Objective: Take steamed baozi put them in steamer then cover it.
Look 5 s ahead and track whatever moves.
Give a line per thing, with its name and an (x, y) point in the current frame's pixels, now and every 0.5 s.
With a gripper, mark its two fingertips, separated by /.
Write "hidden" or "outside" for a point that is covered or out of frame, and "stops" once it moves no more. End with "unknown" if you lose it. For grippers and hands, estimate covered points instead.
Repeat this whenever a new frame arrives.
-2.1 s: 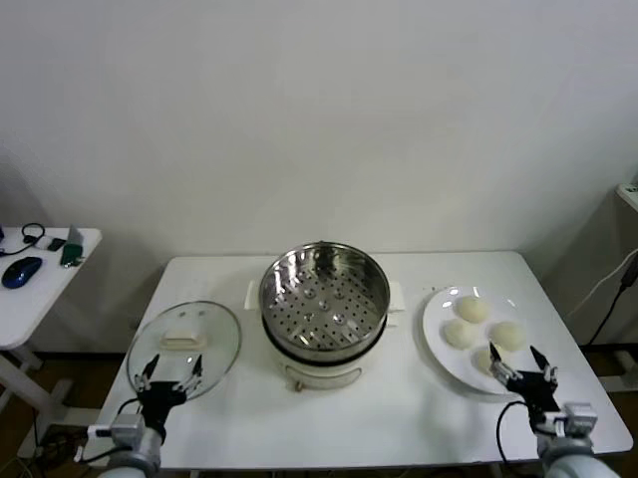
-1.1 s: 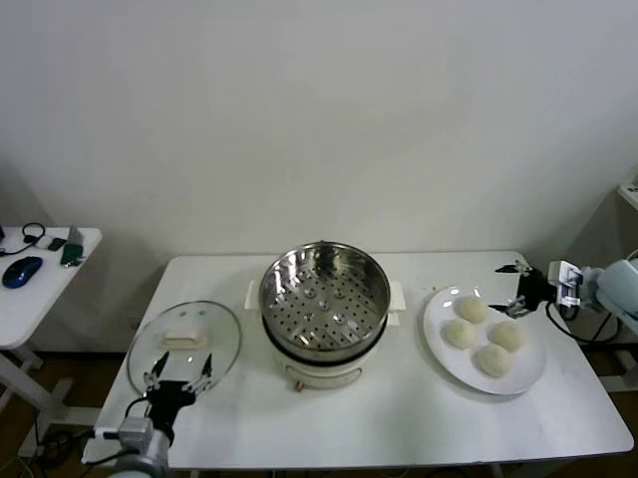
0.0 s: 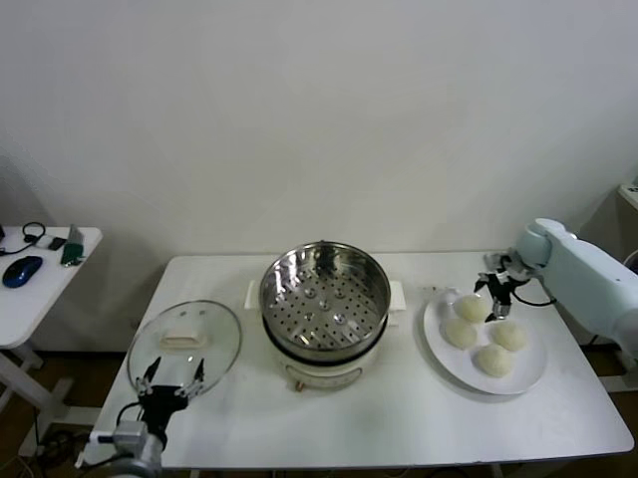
white baozi: (473, 309) (473, 309) (469, 301) (452, 262) (382, 239) (338, 270) (326, 278) stops
robot's left gripper: (159, 360)/(200, 361) (157, 359)/(199, 361) (158, 358)/(199, 360) (155, 356)/(197, 357) (153, 356)/(195, 357) (149, 359)/(191, 360) (148, 361)/(191, 362) (147, 362)/(190, 363) (152, 359)/(194, 361) (152, 358)/(194, 359) (146, 362)/(188, 362)
robot's right gripper: (474, 293)/(484, 323) (471, 295)/(479, 321) (473, 294)/(481, 318) (439, 240)/(454, 264) (347, 241)/(376, 257) (323, 273)/(353, 278) (312, 277)/(341, 281) (308, 268)/(343, 276) (390, 222)/(421, 248) (477, 281)/(493, 317) (477, 313)/(487, 347)

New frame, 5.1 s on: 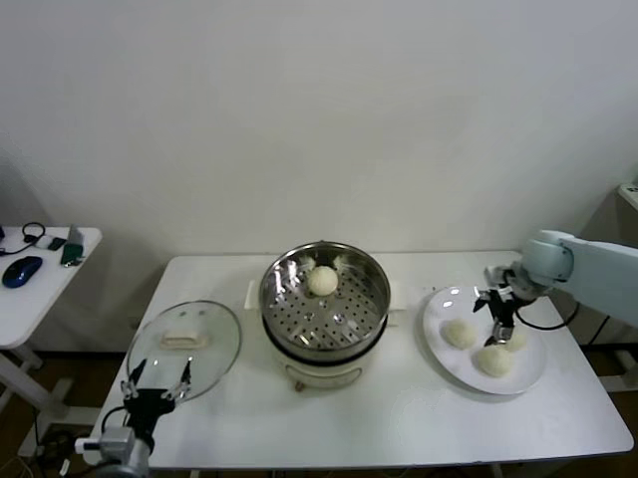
white baozi: (460, 334) (458, 321) (457, 309) (414, 272) (344, 239) (304, 272) (298, 293) (295, 303) stops
robot's right gripper: (474, 314)/(483, 348) (459, 319)/(465, 349) (456, 305)/(463, 333) (416, 229)/(425, 258) (323, 234)/(334, 265) (300, 271)/(310, 301) (293, 289)/(303, 318) (296, 278)/(310, 311) (382, 256)/(399, 290) (480, 299)/(498, 335) (495, 335)/(511, 372)

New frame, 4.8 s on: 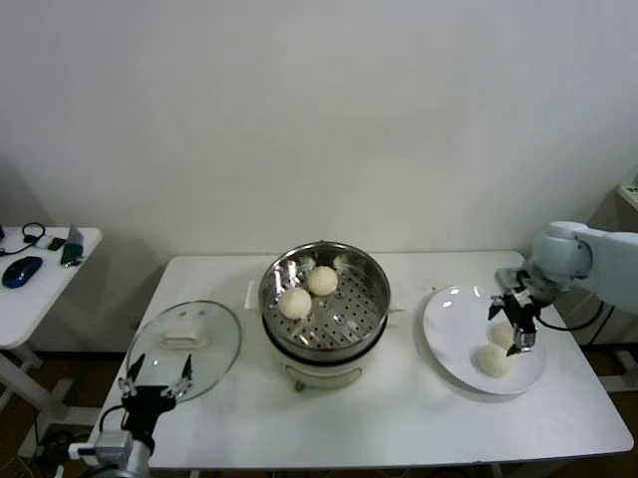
white baozi: (493, 361) (493, 361) (491, 355) (488, 349) (450, 276) (360, 265) (326, 316) (324, 332) stops
robot's right gripper: (494, 327)/(511, 363) (495, 340)/(510, 376) (493, 347)/(505, 378) (486, 340)/(497, 365) (431, 253)/(450, 277) (339, 265)/(368, 280) (317, 319)/(347, 326) (310, 325)/(346, 333) (345, 269)/(383, 287) (465, 257)/(491, 290) (511, 303)/(529, 338)

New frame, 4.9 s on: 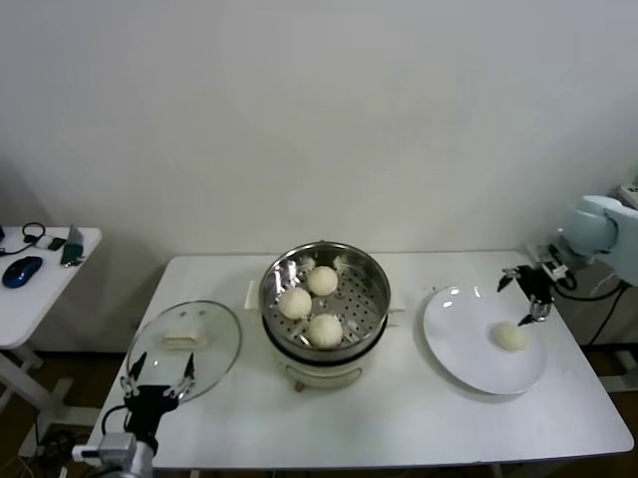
white baozi: (508, 336) (508, 336) (508, 336) (505, 327) (490, 285) (419, 267) (367, 265) (361, 282) (355, 298) (353, 305) (353, 305)
robot's left gripper: (145, 356)/(190, 356) (144, 359)/(189, 359) (144, 358)/(189, 358) (145, 357)/(190, 357) (148, 353)/(193, 354) (149, 353)/(194, 354) (148, 353)/(193, 354) (148, 354)/(192, 354) (146, 352)/(191, 353) (148, 347)/(193, 348) (155, 344)/(199, 346)
robot's right gripper: (505, 297)/(525, 332) (519, 318)/(534, 352) (511, 320)/(524, 353) (509, 321)/(518, 348) (492, 274)/(502, 301) (408, 231)/(420, 261) (358, 265)/(370, 294) (358, 291)/(369, 320) (352, 284)/(366, 319) (347, 243)/(353, 280) (376, 176)/(356, 208)

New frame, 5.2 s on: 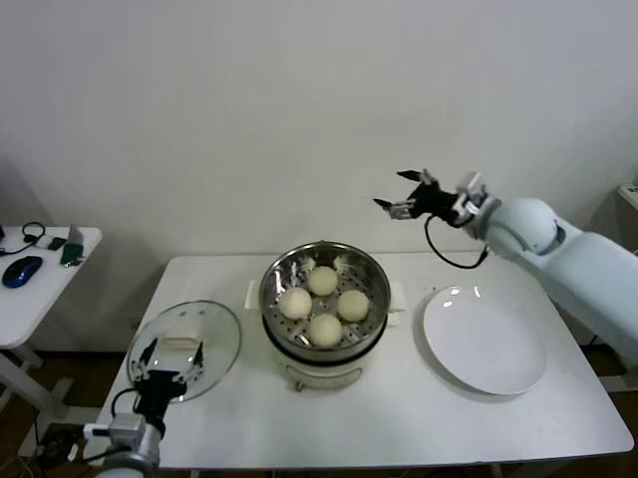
glass lid with white handle: (184, 352) (184, 352) (184, 352) (184, 352) (184, 352) (184, 352) (184, 352) (184, 352) (182, 353) (192, 319) (202, 286)
robot's left gripper: (156, 342)/(199, 345) (159, 338)/(202, 342) (158, 335)/(201, 342) (131, 324)/(172, 340) (144, 322)/(168, 340) (159, 329)/(174, 349) (163, 318)/(175, 339) (169, 319)/(178, 335) (174, 325)/(176, 329) (170, 312)/(171, 314) (165, 258)/(167, 260)
robot's right gripper: (405, 174)/(379, 200) (456, 200)/(419, 213) (491, 269)/(451, 270) (506, 338)/(465, 332) (502, 371)/(462, 362) (501, 379)/(460, 371) (500, 385)/(458, 377) (499, 389)/(457, 381) (499, 390)/(458, 382) (500, 390)/(457, 384) (483, 392)/(441, 392)

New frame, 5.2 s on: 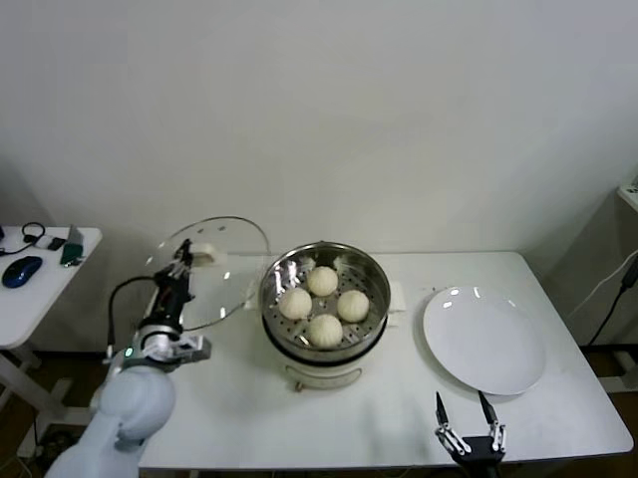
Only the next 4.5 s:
glass lid with white handle: (206, 273) (262, 281) (314, 286) (331, 291) (327, 295) stops
robot's left gripper: (184, 244)/(186, 246) (246, 249)/(247, 252) (303, 252)/(304, 255) (322, 257)/(322, 260) (318, 264)/(319, 266) (317, 264)/(317, 267) (318, 267)/(318, 269) (319, 260)/(321, 276) (298, 255)/(310, 284) (222, 251)/(262, 272)

